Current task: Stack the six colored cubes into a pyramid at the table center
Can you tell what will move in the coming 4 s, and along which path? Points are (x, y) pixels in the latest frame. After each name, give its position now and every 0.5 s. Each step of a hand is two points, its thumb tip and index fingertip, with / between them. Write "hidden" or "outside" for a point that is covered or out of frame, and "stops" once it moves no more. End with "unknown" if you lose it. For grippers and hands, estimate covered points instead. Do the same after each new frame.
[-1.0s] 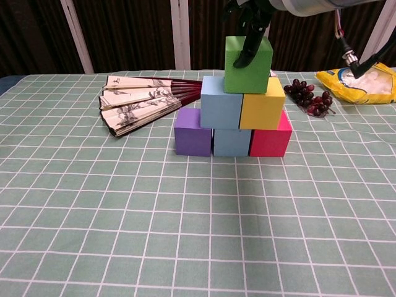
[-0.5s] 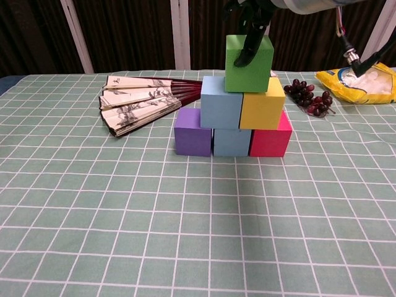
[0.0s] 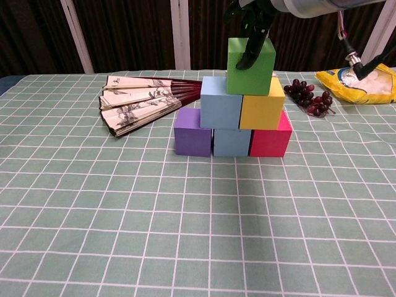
black robot hand: (239, 67)/(247, 46) (238, 67)/(245, 46) (235, 65)/(243, 44) (236, 68)/(244, 46) (236, 72)/(235, 39) (241, 75)/(223, 21) (302, 74)/(284, 8) (381, 73)/(371, 0) outside

